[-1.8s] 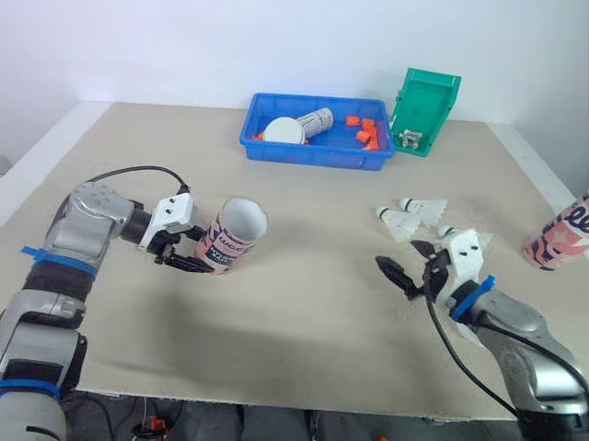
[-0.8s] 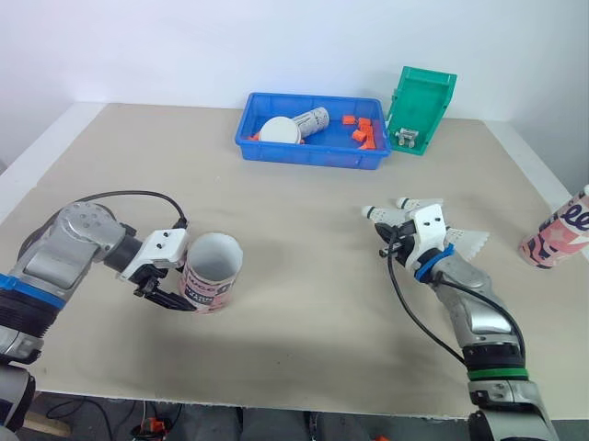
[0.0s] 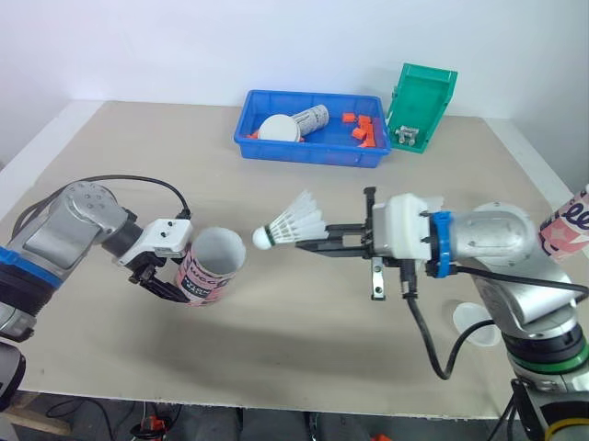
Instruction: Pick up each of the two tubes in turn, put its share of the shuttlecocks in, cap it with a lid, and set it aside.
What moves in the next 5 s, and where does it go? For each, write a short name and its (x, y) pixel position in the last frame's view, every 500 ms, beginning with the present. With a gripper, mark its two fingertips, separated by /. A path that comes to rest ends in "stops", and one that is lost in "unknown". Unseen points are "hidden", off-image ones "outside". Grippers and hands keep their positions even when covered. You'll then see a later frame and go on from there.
pink shuttlecock tube: (210, 267) (218, 263) (222, 262) (221, 267) stops
white shuttlecock: (294, 224) (251, 237) (230, 252) (228, 257) (228, 257) (228, 257) (228, 257) (228, 257) hidden hidden hidden
white shuttlecock: hidden hidden (465, 239) (465, 239) (465, 239) (466, 238) (462, 218) (362, 213) (259, 232) (239, 243) (235, 249)
left gripper: (190, 300)/(202, 266) (197, 295)/(212, 262) (200, 295)/(214, 262) (199, 301)/(213, 267) stops
right gripper: (295, 244)/(300, 237) (261, 254)/(264, 247) (280, 251)/(272, 210) (423, 245)/(443, 222) (451, 255)/(473, 240) (456, 250)/(472, 242) (451, 229)/(459, 226) (362, 231)/(366, 227) (269, 250)/(265, 235) (289, 248)/(288, 227) (356, 235)/(370, 219)

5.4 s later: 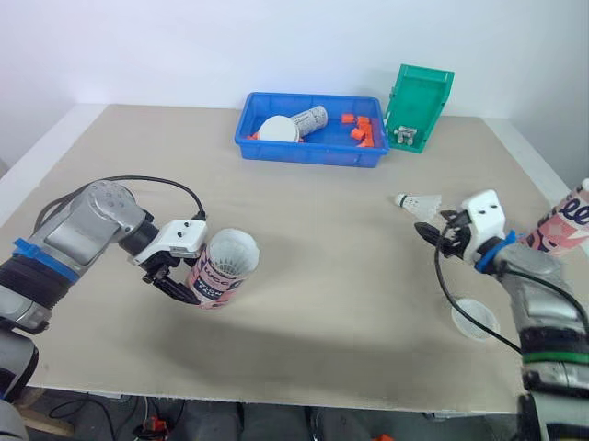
pink shuttlecock tube: (223, 268) (223, 269) (219, 269) (222, 267) (225, 266) (224, 265) (224, 265) (224, 265) (243, 255) (297, 266) (316, 269)
white shuttlecock: (423, 209) (420, 203) (378, 171) (262, 230) (237, 251) (236, 250) (235, 249) (234, 247) (246, 232) (301, 246) (319, 248)
left gripper: (202, 303)/(214, 269) (202, 304)/(214, 269) (198, 304)/(211, 270) (201, 301)/(214, 267) (202, 299)/(216, 266) (202, 299)/(216, 266) (202, 299)/(215, 266) (203, 301)/(215, 267) (231, 298)/(238, 264) (288, 307)/(291, 275) (311, 312)/(311, 280)
right gripper: (414, 224)/(440, 212) (403, 207)/(411, 203) (364, 185)/(370, 182) (262, 251)/(263, 240) (259, 266)/(233, 209) (236, 253)/(226, 233) (234, 240)/(230, 235) (245, 227)/(242, 221) (308, 221)/(306, 216) (417, 274)/(410, 246) (468, 309)/(460, 274)

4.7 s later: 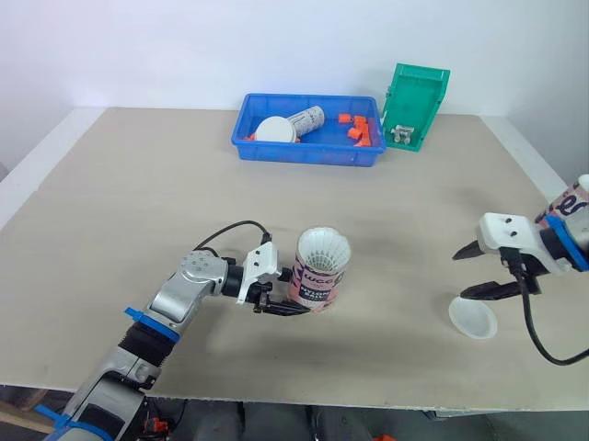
pink shuttlecock tube: (318, 270) (315, 268) (311, 266) (305, 267) (306, 266) (309, 266) stops
white shuttlecock: (323, 251) (316, 246) (312, 243) (305, 243) (306, 243) (311, 244) (311, 244) (312, 244) (315, 244) stops
translucent white lid: (474, 319) (474, 319) (472, 321) (387, 242) (318, 232) (315, 240) (309, 242) (306, 218) (316, 238) (309, 229) (318, 236)
left gripper: (311, 311)/(312, 279) (310, 312)/(310, 280) (307, 311)/(307, 279) (300, 310)/(304, 278) (298, 308)/(305, 277) stops
right gripper: (460, 295)/(452, 258) (473, 319)/(466, 284) (462, 306)/(463, 300) (378, 221)/(377, 215) (306, 212)/(301, 206) (298, 224)/(294, 218) (294, 226)/(288, 220) (290, 201)/(285, 195) (298, 224)/(293, 218) (292, 215)/(287, 209) (300, 224)/(294, 218)

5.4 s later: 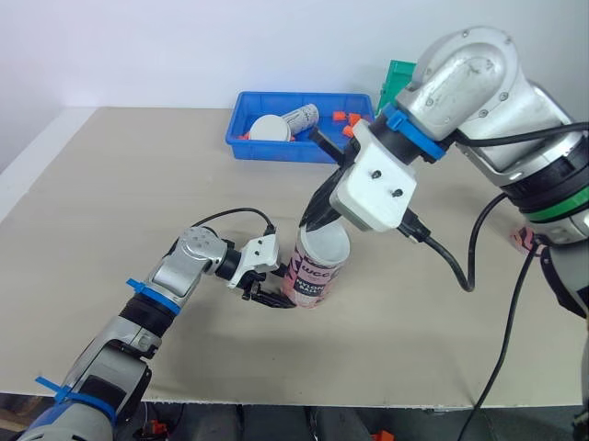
pink shuttlecock tube: (314, 266) (308, 265) (302, 264) (296, 264) (306, 260) (318, 254) (326, 243) (311, 256) (303, 271) stops
white shuttlecock: (321, 245) (313, 244) (304, 243) (295, 243) (308, 239) (325, 232) (331, 222) (316, 236) (308, 253) stops
translucent white lid: (325, 242) (324, 225) (324, 208) (323, 191) (321, 185) (321, 177) (322, 176) (338, 204) (343, 246) (329, 244) (322, 239)
left gripper: (296, 306)/(304, 276) (292, 309)/(299, 275) (288, 312)/(295, 275) (284, 315)/(291, 275) (295, 302)/(300, 265) (324, 296)/(321, 263) (332, 286)/(329, 255) (317, 299)/(315, 267) (309, 316)/(309, 284) stops
right gripper: (306, 232)/(299, 226) (306, 213)/(300, 207) (307, 194)/(301, 187) (307, 175)/(302, 168) (306, 167)/(301, 161) (306, 159)/(303, 152) (307, 158)/(304, 152) (321, 187)/(316, 181) (323, 233)/(318, 228) (309, 231)/(303, 224) (305, 224)/(298, 219)

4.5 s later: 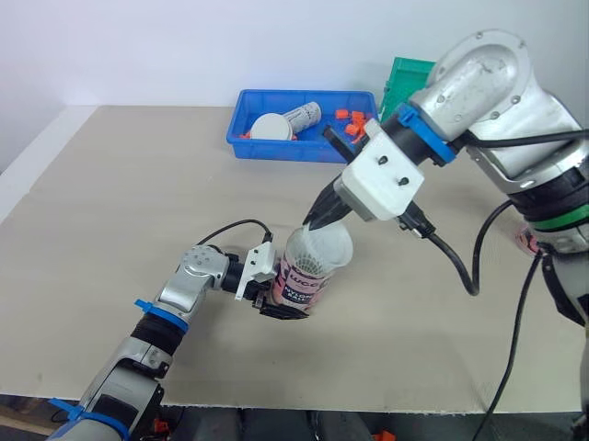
pink shuttlecock tube: (305, 271) (306, 271) (305, 270) (303, 269) (302, 269) (300, 268) (294, 265) stops
white shuttlecock: (310, 253) (311, 252) (310, 251) (309, 249) (307, 249) (305, 247) (300, 244) (300, 244) (300, 244) (300, 244) hidden
translucent white lid: (329, 244) (322, 239) (324, 243) (329, 241) (325, 239) (322, 234) (315, 231) (309, 231) (303, 232) (304, 235) (308, 239)
left gripper: (309, 316)/(309, 284) (310, 315)/(310, 284) (310, 314)/(310, 283) (310, 313)/(309, 282) (309, 312)/(309, 281) (308, 310)/(307, 279) (304, 308)/(302, 276) stops
right gripper: (309, 231)/(303, 224) (305, 224)/(298, 219) (307, 228)/(300, 222) (312, 227)/(304, 221) (309, 225)/(301, 220) (306, 219)/(299, 215) (301, 215)/(292, 210) (294, 216)/(286, 211) (287, 217)/(280, 212) (289, 221)/(281, 216) (289, 231)/(283, 226)

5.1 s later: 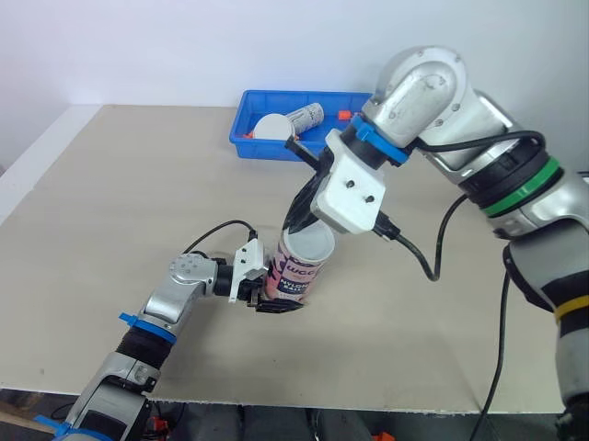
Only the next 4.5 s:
pink shuttlecock tube: (296, 265) (295, 264) (295, 263) (294, 262) (294, 260) (293, 258) (291, 257) stops
translucent white lid: (308, 240) (301, 239) (300, 238) (299, 236) (298, 235) (297, 233) (294, 232) (290, 231) stops
left gripper: (305, 305)/(302, 275) (305, 305)/(302, 275) (304, 304)/(301, 274) (304, 303)/(301, 272) (304, 301)/(300, 270) (304, 299)/(300, 268) (300, 299)/(296, 266) (291, 300)/(288, 262) (277, 301)/(275, 260) (243, 306)/(237, 263)
right gripper: (289, 233)/(283, 229) (289, 244)/(243, 209) (294, 237)/(275, 220) (304, 233)/(302, 221) (321, 235)/(319, 207) (338, 236)/(337, 194) (333, 251)/(335, 203) (315, 274)/(321, 226) (297, 291)/(306, 245) (276, 283)/(287, 242)

